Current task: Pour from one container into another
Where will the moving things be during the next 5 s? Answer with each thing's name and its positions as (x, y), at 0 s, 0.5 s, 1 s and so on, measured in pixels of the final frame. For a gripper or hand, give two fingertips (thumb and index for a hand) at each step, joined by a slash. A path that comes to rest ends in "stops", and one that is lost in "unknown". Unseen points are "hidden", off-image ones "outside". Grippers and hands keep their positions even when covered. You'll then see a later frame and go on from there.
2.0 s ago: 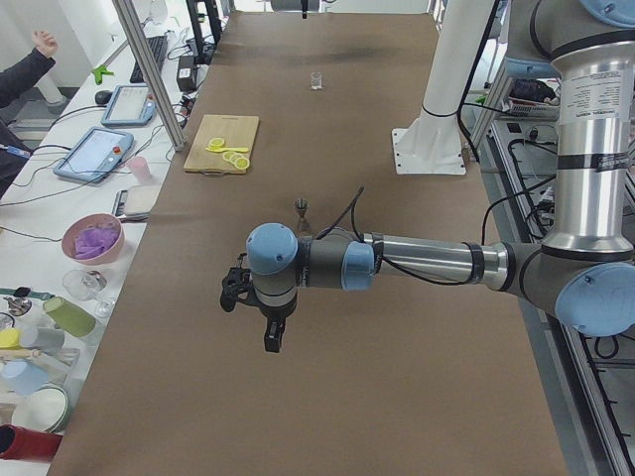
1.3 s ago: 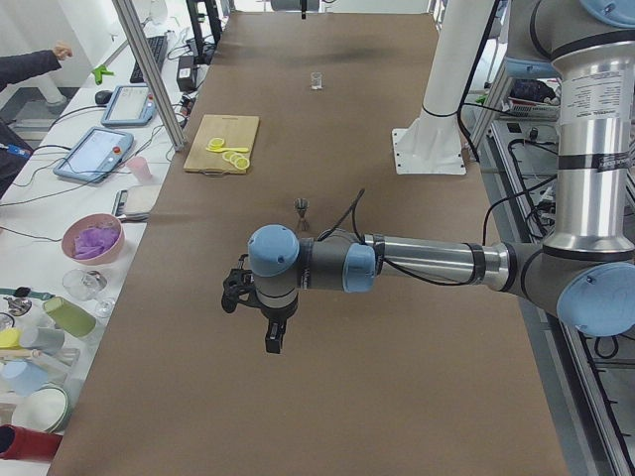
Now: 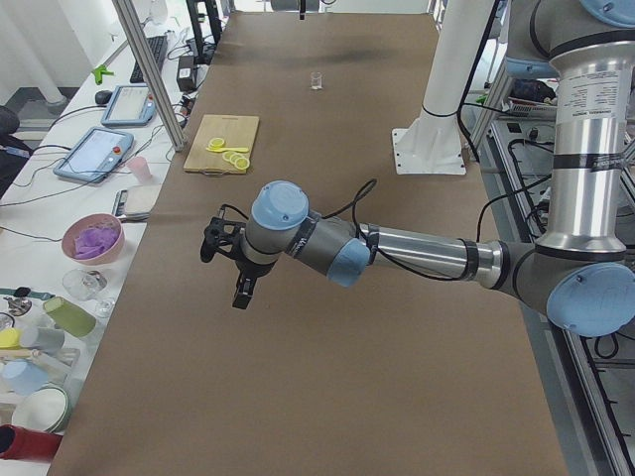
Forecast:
robot's left gripper: (238, 302)/(248, 268) (233, 267)/(239, 234) (251, 235)/(253, 206) (269, 216)/(269, 189) (285, 209)/(284, 185) (295, 211)/(294, 189) (302, 206)/(303, 186) (303, 217)/(304, 198) (303, 218)/(303, 199) (302, 222)/(303, 203) (302, 224)/(303, 204)
robot's right gripper: (303, 21)/(301, 11) (304, 23)/(299, 13) (308, 25)/(300, 16) (313, 27)/(304, 20) (314, 34)/(302, 27) (315, 46)/(301, 42) (320, 56)/(305, 53) (323, 60)/(307, 58) (325, 68)/(309, 66) (325, 72)/(309, 71) (325, 72)/(309, 72)

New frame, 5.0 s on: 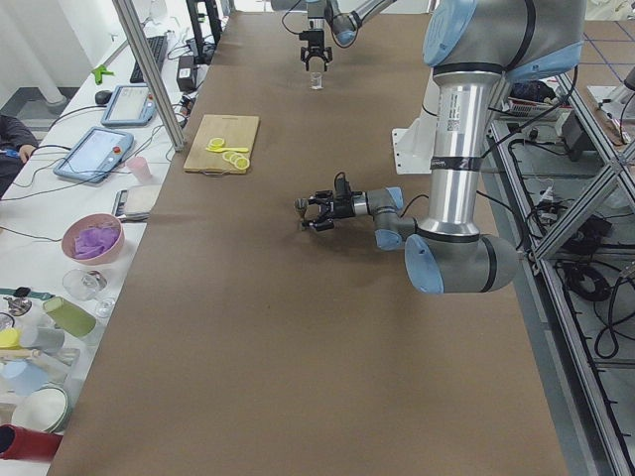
steel jigger: (302, 214) (302, 214) (302, 214) (302, 214) (302, 214) (302, 214) (302, 214) (301, 210) (300, 203) (299, 196) (288, 170)
robot's left gripper: (302, 223)/(303, 204) (300, 222)/(301, 203) (298, 223)/(299, 204) (297, 224)/(298, 206) (296, 220)/(297, 208) (295, 218)/(296, 209) (295, 220)/(296, 211) (295, 219)/(295, 214) (295, 216)/(295, 211) (294, 200)/(294, 196) (281, 173)/(282, 169)

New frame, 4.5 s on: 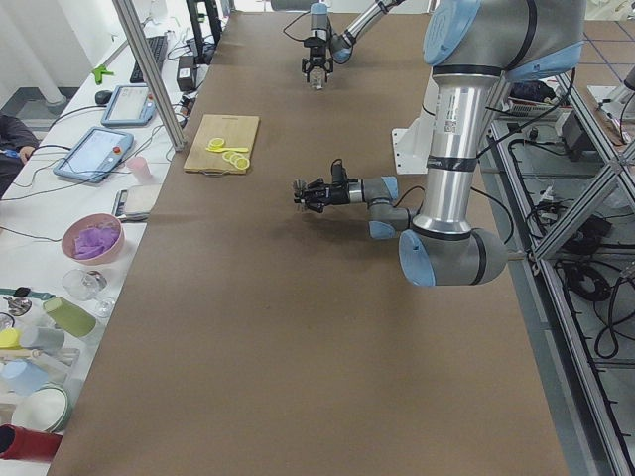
steel jigger: (300, 196) (288, 171) (277, 145) (267, 123) (263, 115) (263, 107) (265, 102) (269, 96) stops
small clear glass beaker: (316, 80) (317, 80) (318, 80) (318, 80) (317, 79) (306, 68) (298, 62) (292, 58) (284, 53) (279, 49) (279, 47)
person's hand: (21, 157)/(25, 164) (21, 157)/(25, 164) (21, 157)/(25, 164) (17, 156)/(21, 164) (1, 155)/(5, 164) outside outside outside outside outside outside
robot's left gripper: (294, 201)/(294, 196) (282, 174)/(282, 170) (268, 144)/(269, 141) (261, 129)/(263, 126) (258, 119)/(259, 116) (257, 112)/(258, 109) (261, 106)/(263, 104) (263, 100)/(265, 100) stops
robot's right gripper: (326, 83)/(309, 83) (326, 84)/(311, 84) (325, 84)/(312, 84) (323, 85)/(314, 85) (322, 83)/(313, 83) (312, 73)/(302, 73) (303, 68)/(294, 67) (297, 67)/(288, 66) (290, 62)/(280, 61) (283, 55)/(273, 53) (288, 50)/(277, 48)

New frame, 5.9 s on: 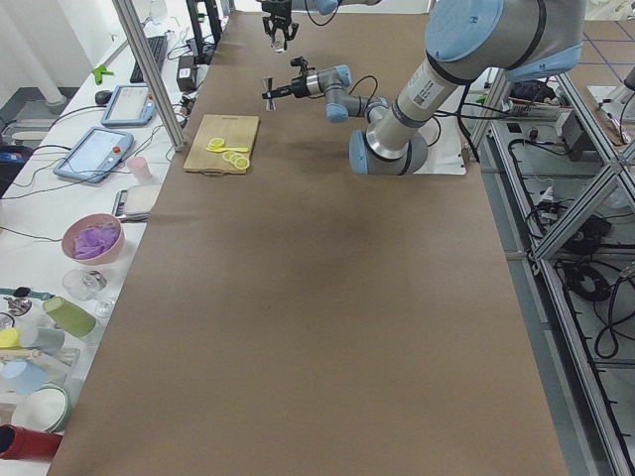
small clear glass beaker: (279, 44) (273, 41) (269, 41) (268, 44) (268, 49) (268, 54) stops
robot's right gripper: (285, 51)/(274, 48) (278, 50)/(268, 46) (274, 48)/(263, 44) (270, 53)/(259, 50) (270, 58)/(259, 55) (273, 62)/(262, 59) stops

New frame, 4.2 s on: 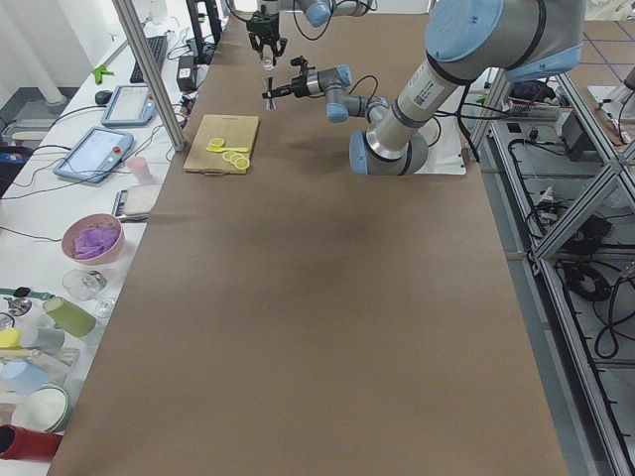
small clear glass beaker: (268, 59) (268, 58) (269, 58) (270, 58) (272, 59) (273, 59) (274, 59) (275, 59) (276, 58) (279, 56) (281, 51)
robot's right gripper: (274, 67)/(262, 64) (275, 67)/(263, 64) (275, 65)/(263, 63) (277, 66)/(265, 63) (279, 66)/(267, 64) (280, 66)/(268, 64) (281, 67)/(269, 65) (281, 66)/(269, 65) (281, 66)/(269, 65) (283, 64)/(272, 62) (285, 60)/(274, 57)

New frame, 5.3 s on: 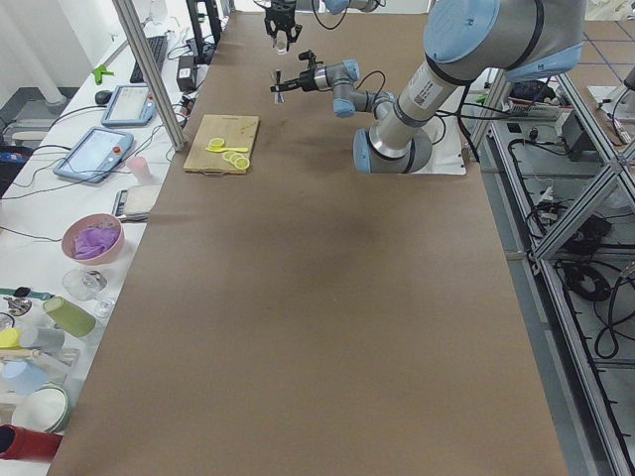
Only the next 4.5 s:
steel jigger: (277, 87) (276, 84) (276, 82) (269, 91) (262, 100) (262, 119) (269, 146) (276, 173) (294, 191) (307, 203)
small clear glass beaker: (282, 45) (282, 38) (283, 31) (286, 30) (289, 29) (291, 32) (291, 39) (292, 47) (295, 52) (298, 56)
robot's left gripper: (271, 90)/(273, 90) (272, 85)/(274, 84) (269, 85)/(272, 84) (260, 91)/(263, 89) (255, 101)/(258, 99) (254, 117)/(257, 115) (261, 146)/(264, 142) (269, 177)/(272, 173) (289, 200)/(291, 195) (304, 209)/(305, 204)
robot's right gripper: (286, 52)/(275, 49) (287, 45)/(276, 42) (287, 39)/(277, 36) (287, 34)/(277, 30) (290, 34)/(281, 30) (296, 40)/(287, 38) (296, 48)/(287, 45) (296, 53)/(288, 50) (299, 58)/(291, 55) (302, 64)/(294, 61)

